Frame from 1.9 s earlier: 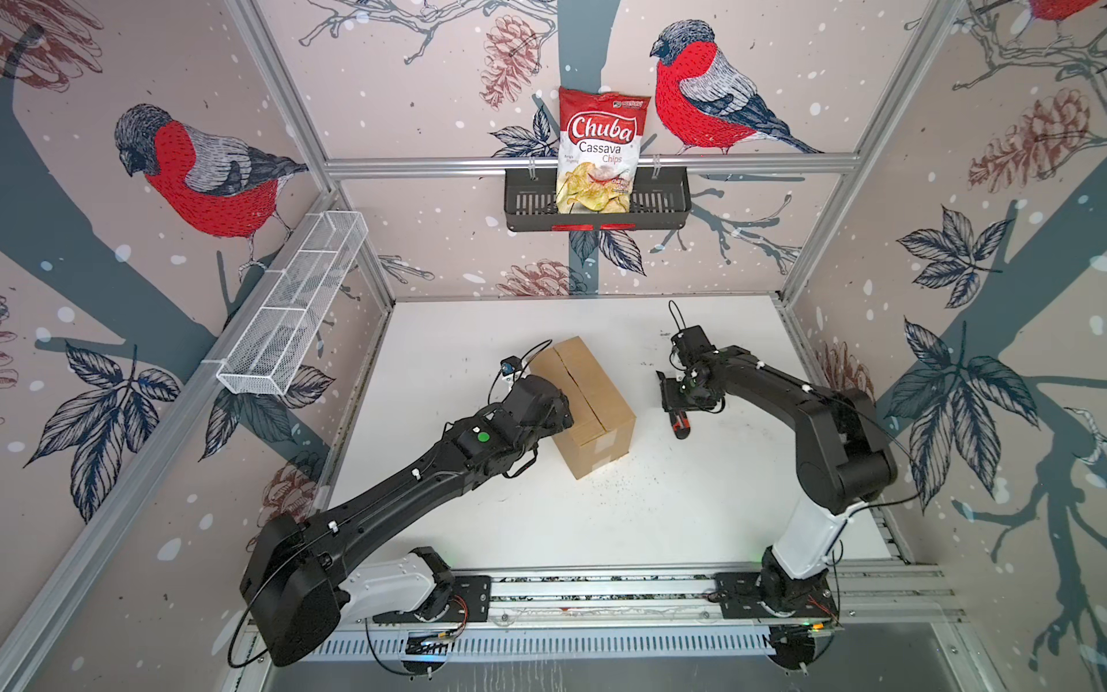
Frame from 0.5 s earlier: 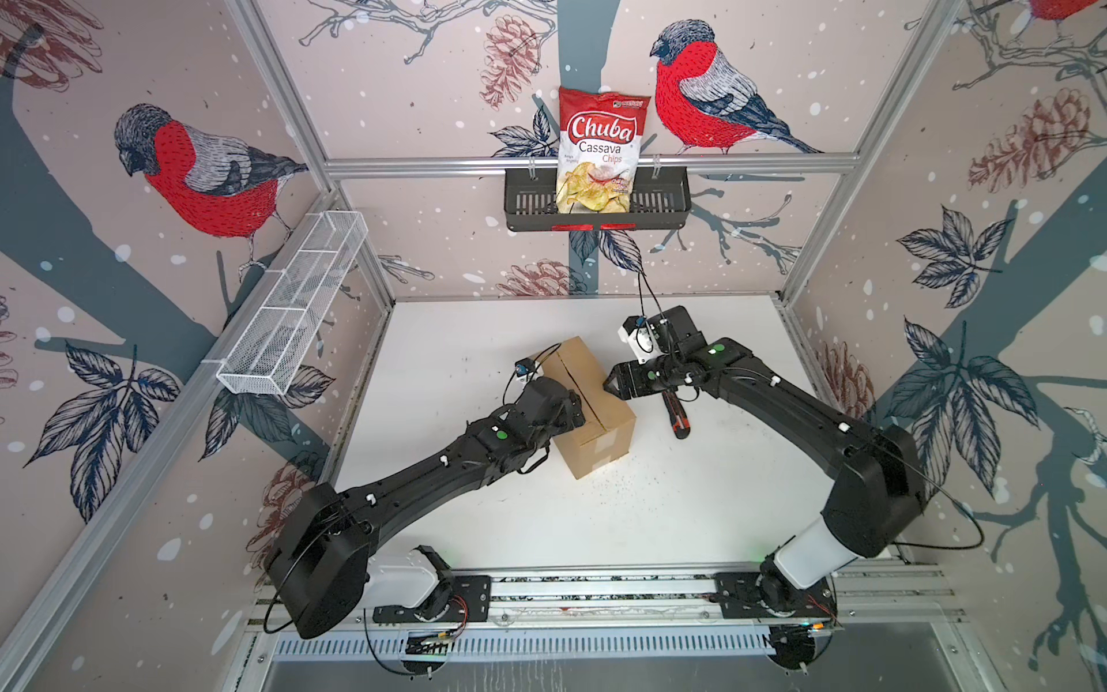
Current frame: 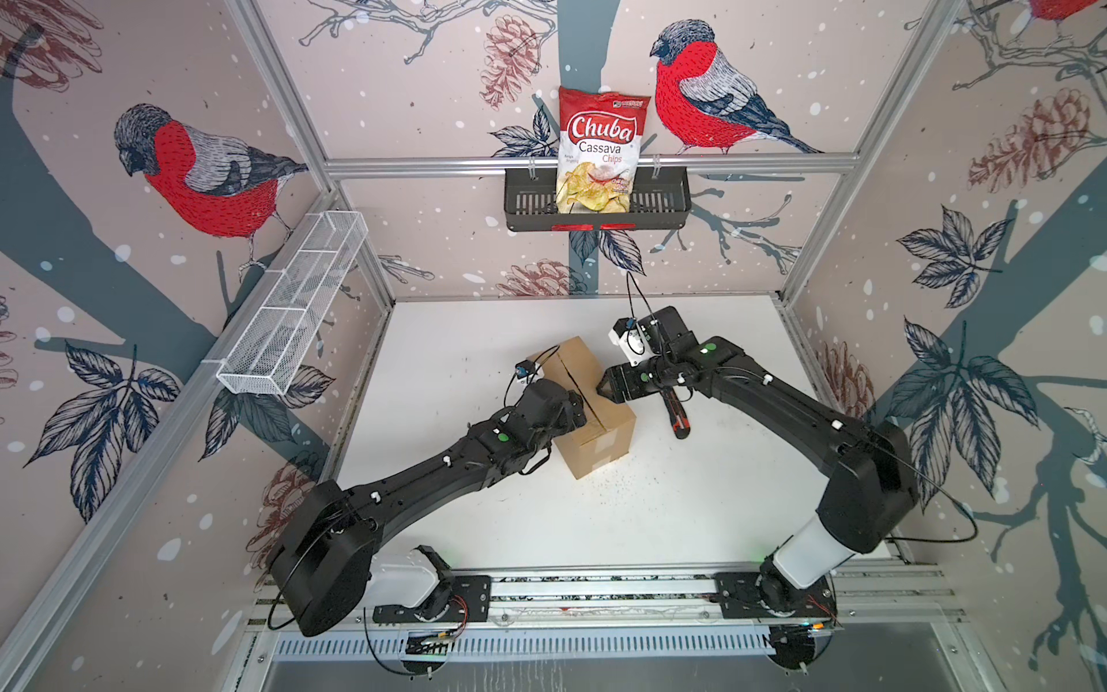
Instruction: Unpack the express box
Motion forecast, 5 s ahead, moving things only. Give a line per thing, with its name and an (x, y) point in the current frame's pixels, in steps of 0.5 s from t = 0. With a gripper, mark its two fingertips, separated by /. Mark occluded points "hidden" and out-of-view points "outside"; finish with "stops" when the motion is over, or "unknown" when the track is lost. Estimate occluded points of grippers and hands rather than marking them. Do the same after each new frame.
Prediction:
robot's right gripper: (597, 391)/(622, 384) (589, 398)/(620, 385) (587, 403)/(621, 388) (582, 410)/(617, 391) (584, 409)/(620, 390) (583, 408)/(619, 389) (579, 406)/(616, 387) (587, 401)/(614, 387) (589, 395)/(620, 381) stops

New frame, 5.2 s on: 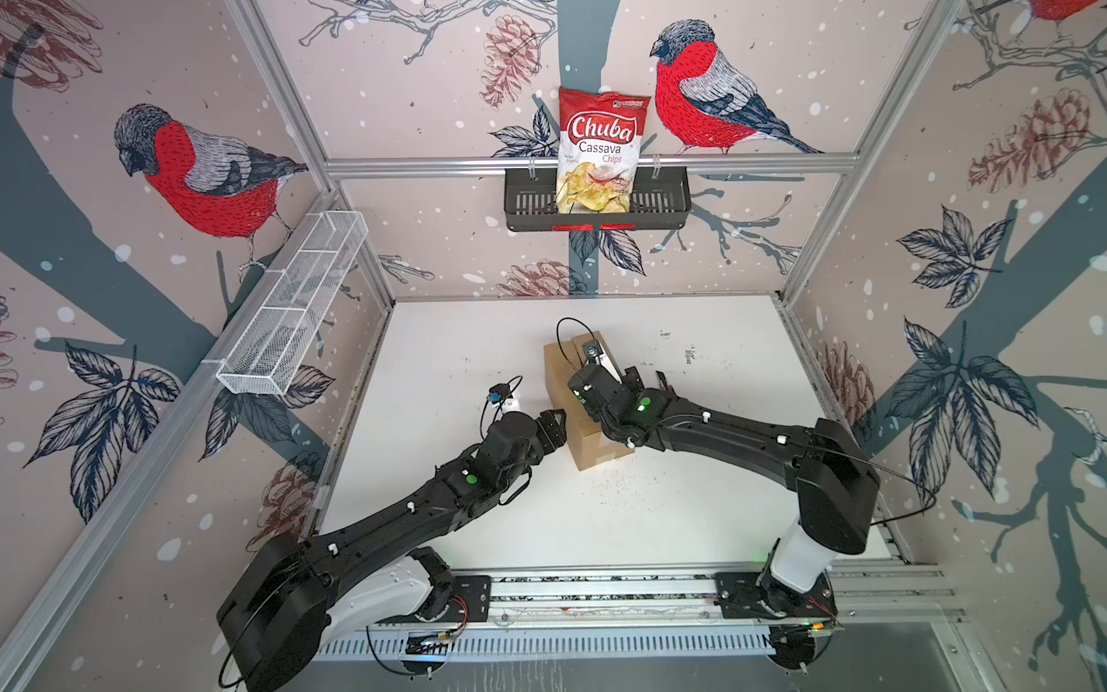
brown cardboard box: (590, 400) (597, 397) (603, 395) (609, 396) (609, 405) (613, 404) stops
robot's left gripper: (537, 424)/(564, 413) (539, 425)/(566, 414) (542, 424)/(569, 413) (550, 416)/(577, 405) (573, 396)/(602, 388) (580, 400)/(607, 393) stops
robot's right gripper: (594, 386)/(626, 373) (599, 383)/(636, 369) (608, 378)/(638, 368) (611, 379)/(637, 371) (612, 390)/(639, 378) (616, 389)/(643, 377) (620, 388)/(650, 373) (623, 379)/(654, 365) (627, 376)/(658, 361) stops

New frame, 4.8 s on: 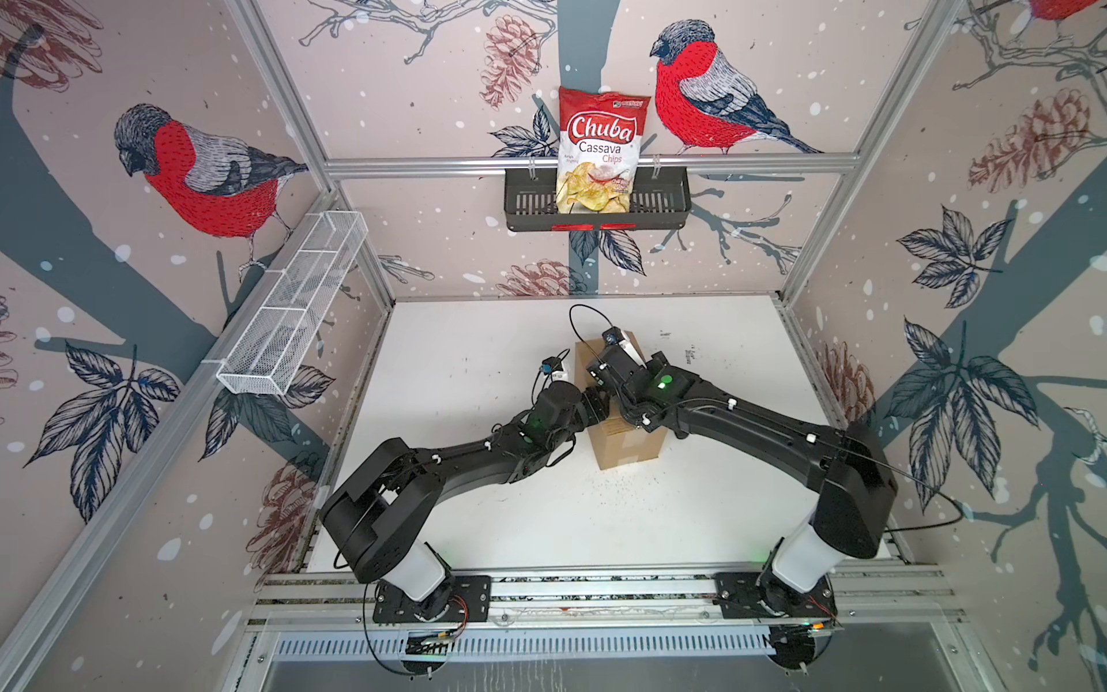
red and black utility knife: (673, 407) (673, 407) (673, 407) (673, 407) (673, 407) (673, 407) (676, 409) (685, 417) (699, 435) (713, 463) (712, 481)
robot's left gripper: (584, 401)/(607, 393) (585, 401)/(608, 393) (587, 398)/(616, 390) (565, 397)/(596, 388) (557, 398)/(589, 389) (552, 400)/(584, 390) (546, 401)/(579, 391) (547, 404)/(580, 394) (560, 402)/(594, 394) (568, 402)/(602, 396) (576, 403)/(611, 397)
robot's right gripper: (630, 376)/(660, 360) (633, 375)/(664, 360) (615, 383)/(652, 364) (677, 383)/(719, 380) (669, 401)/(703, 401) (662, 414)/(685, 413) (668, 412)/(680, 412) (681, 421)/(694, 421) (685, 438)/(700, 439) (709, 470)/(725, 473) (702, 488)/(718, 488)

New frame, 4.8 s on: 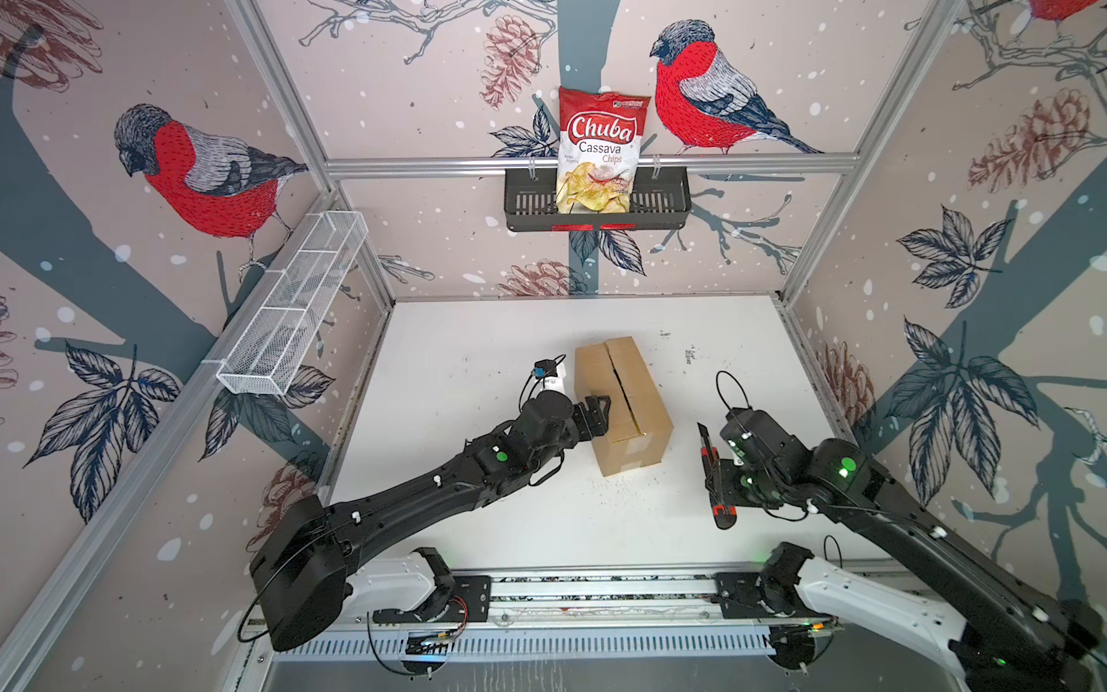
red and black utility knife: (716, 477) (706, 485) (695, 486) (690, 488) (685, 489) stops
robot's right gripper: (708, 484)/(724, 485) (695, 496)/(711, 495) (690, 494)/(706, 492) (682, 496)/(698, 493) stops

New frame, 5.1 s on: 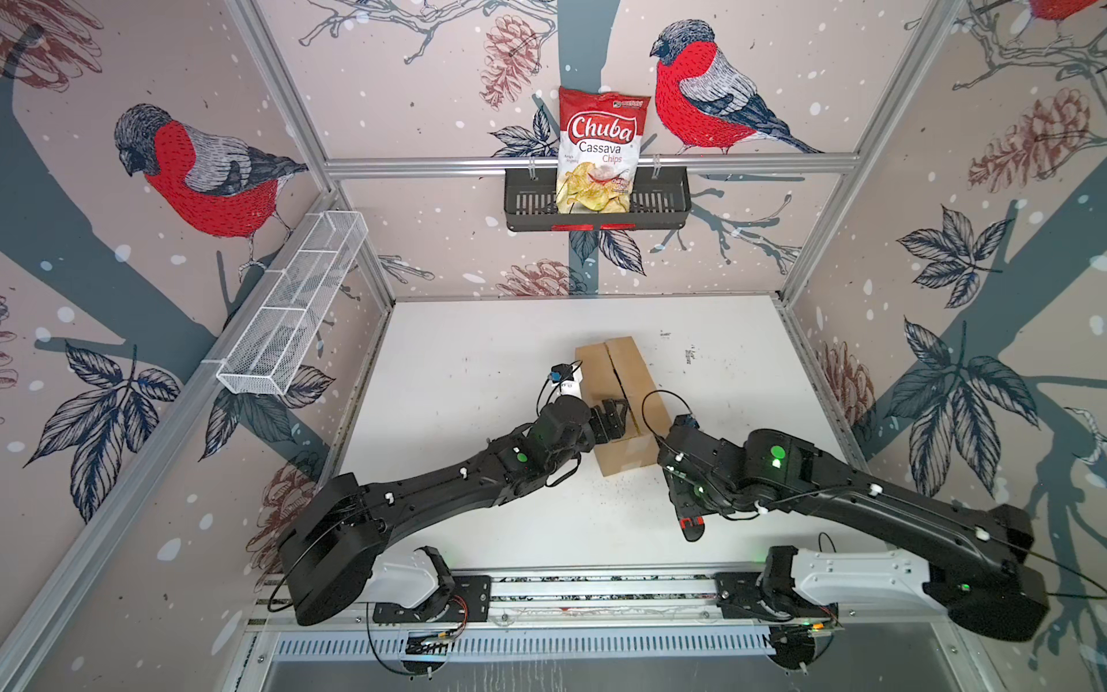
red and black utility knife: (680, 490) (678, 488) (676, 486) (672, 482) (662, 477) (655, 478) (653, 483) (672, 491) (703, 455) (701, 432) (697, 422)
robot's left gripper: (591, 409)/(626, 403) (593, 412)/(628, 406) (595, 414)/(630, 408) (598, 415)/(633, 409) (602, 412)/(636, 406) (602, 412)/(636, 405) (602, 410)/(635, 403) (572, 389)/(605, 378) (567, 392)/(601, 382) stops
robot's right gripper: (673, 497)/(689, 495) (671, 495)/(687, 493) (670, 493)/(686, 491) (666, 488)/(682, 485) (658, 485)/(673, 482) (649, 485)/(664, 481) (644, 489)/(659, 484) (664, 510)/(680, 504) (713, 449)/(730, 450) (706, 424)/(719, 428) (689, 424)/(706, 429)

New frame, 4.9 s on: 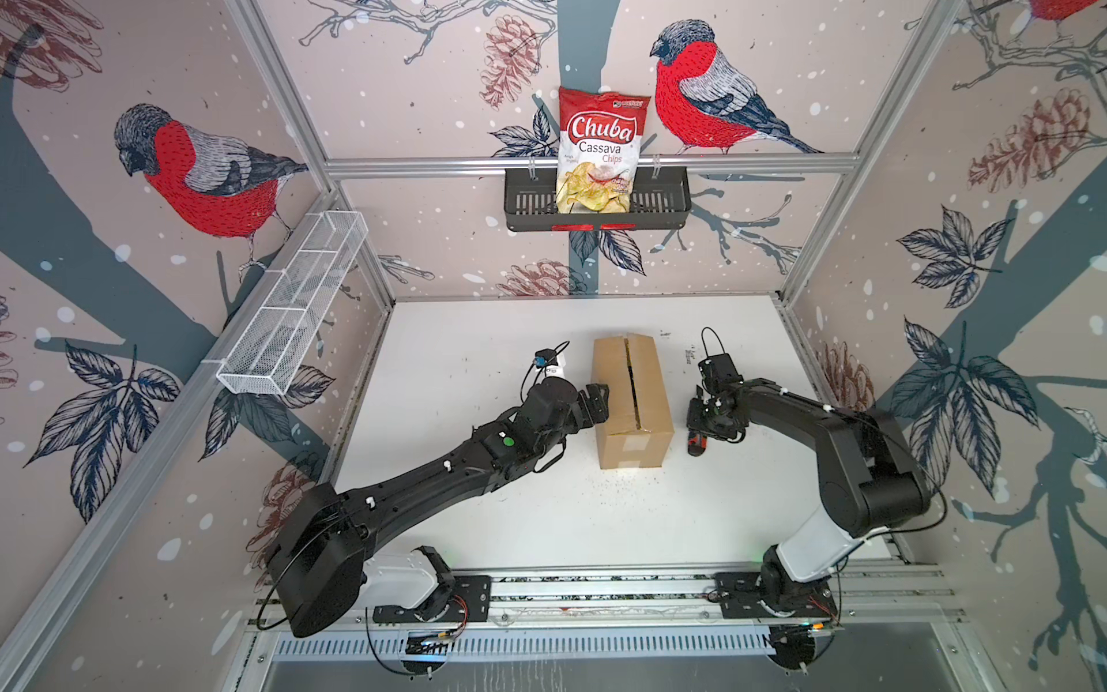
robot's left gripper: (570, 395)/(607, 388) (570, 396)/(607, 390) (569, 399)/(604, 392) (573, 403)/(607, 397) (578, 405)/(611, 398) (581, 404)/(613, 396) (583, 402)/(615, 395) (586, 402)/(618, 394) (588, 402)/(621, 394) (584, 393)/(619, 385) (594, 372)/(638, 372)
robot's right gripper: (691, 427)/(704, 430) (685, 389)/(717, 398) (636, 362)/(675, 366) (624, 376)/(662, 376) (638, 374)/(665, 372) (657, 368)/(681, 367) (683, 373)/(707, 374) (679, 385)/(702, 387) (668, 384)/(691, 386) (667, 368)/(691, 371) (659, 378)/(690, 382)

